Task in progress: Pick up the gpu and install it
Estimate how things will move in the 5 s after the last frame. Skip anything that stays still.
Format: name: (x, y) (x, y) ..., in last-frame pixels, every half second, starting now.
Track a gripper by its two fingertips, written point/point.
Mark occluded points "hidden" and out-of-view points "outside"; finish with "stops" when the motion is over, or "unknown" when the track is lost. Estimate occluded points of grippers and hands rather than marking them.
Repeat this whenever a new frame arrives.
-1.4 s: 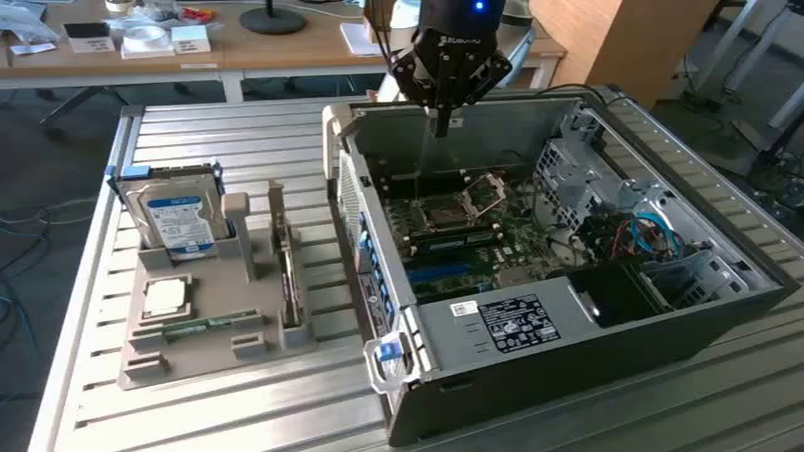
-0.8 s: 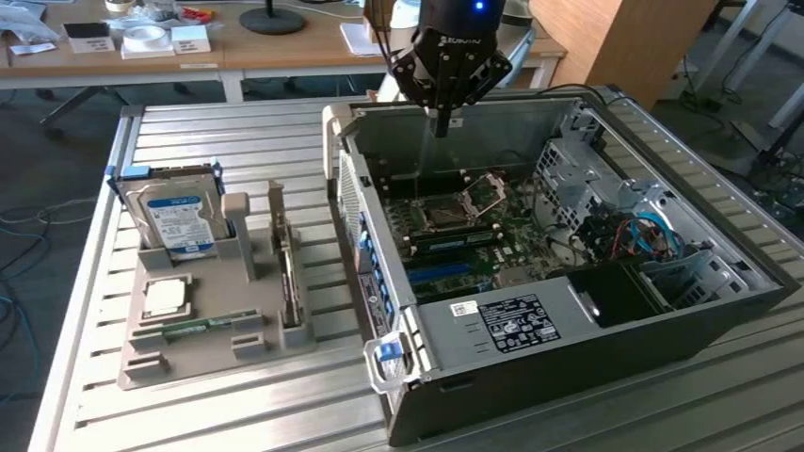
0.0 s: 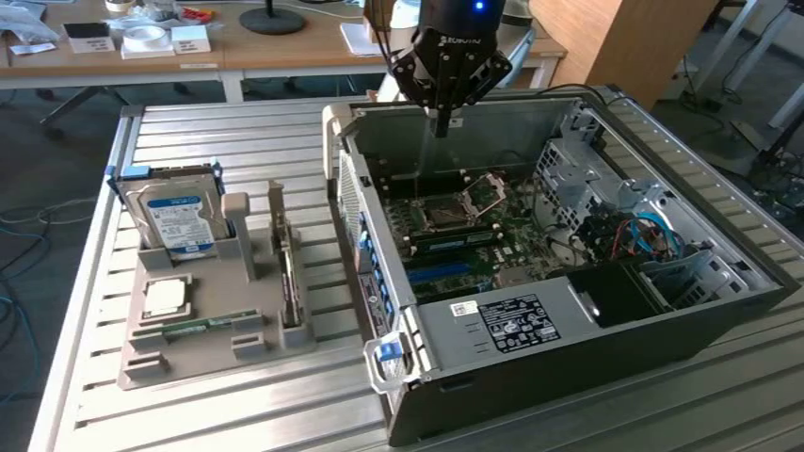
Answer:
gripper: (438, 132)/(437, 133) (438, 132)/(437, 133) (432, 134)/(431, 134) (422, 135)/(422, 135) (415, 136)/(415, 136) (410, 137)/(410, 137) (405, 137)/(405, 137) (401, 138)/(401, 138) (398, 138)/(397, 138) (394, 139)/(394, 139) (390, 139)/(390, 139)

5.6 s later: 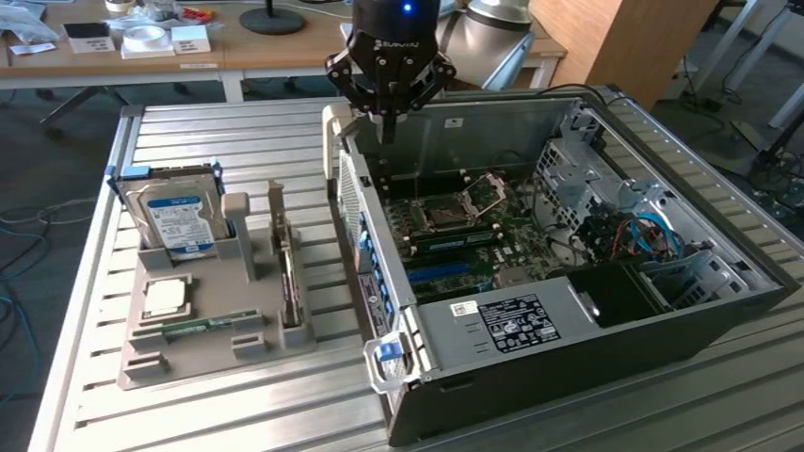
gripper: (386, 140)/(385, 140) (383, 140)/(382, 140) (380, 140)/(379, 140) (378, 141)/(377, 141) (376, 141)/(376, 141) (375, 141)/(375, 141) (374, 141)/(374, 141) (375, 141)/(374, 141) (374, 141)/(374, 141) (370, 141)/(369, 141) (361, 142)/(360, 142)

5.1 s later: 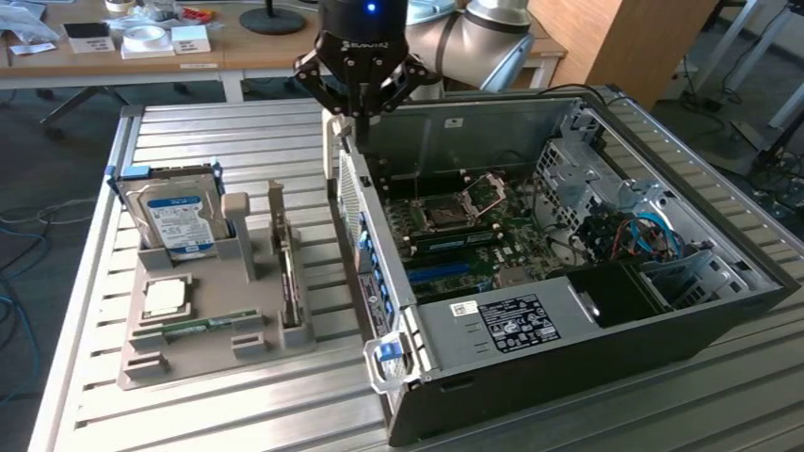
gripper: (359, 142)/(358, 142) (351, 143)/(351, 143) (345, 144)/(345, 144) (338, 145)/(338, 145) (332, 145)/(332, 145) (332, 145)/(331, 145) (332, 145)/(331, 145) (330, 146)/(329, 146) stops

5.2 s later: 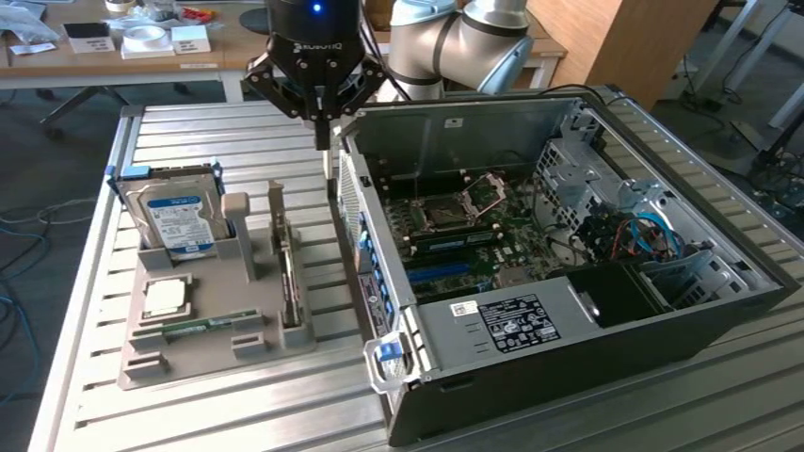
gripper: (323, 147)/(323, 147) (321, 147)/(321, 147) (318, 147)/(317, 147) (314, 148)/(313, 148) (306, 149)/(306, 149) (297, 150)/(296, 150) (286, 152)/(285, 152) (274, 154)/(273, 154) (272, 154)/(272, 154) (272, 159)/(271, 159) (272, 167)/(271, 167)

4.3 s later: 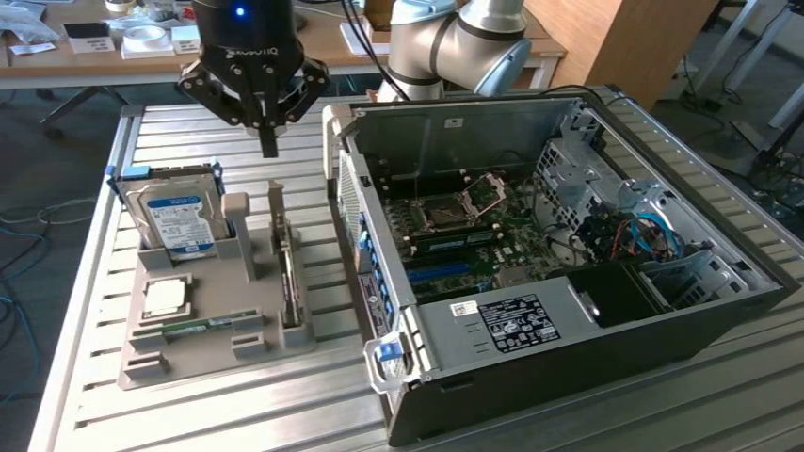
gripper: (272, 156)/(271, 156) (272, 164)/(271, 164) (272, 171)/(271, 171) (272, 177)/(271, 177) (268, 180)/(267, 180) stops

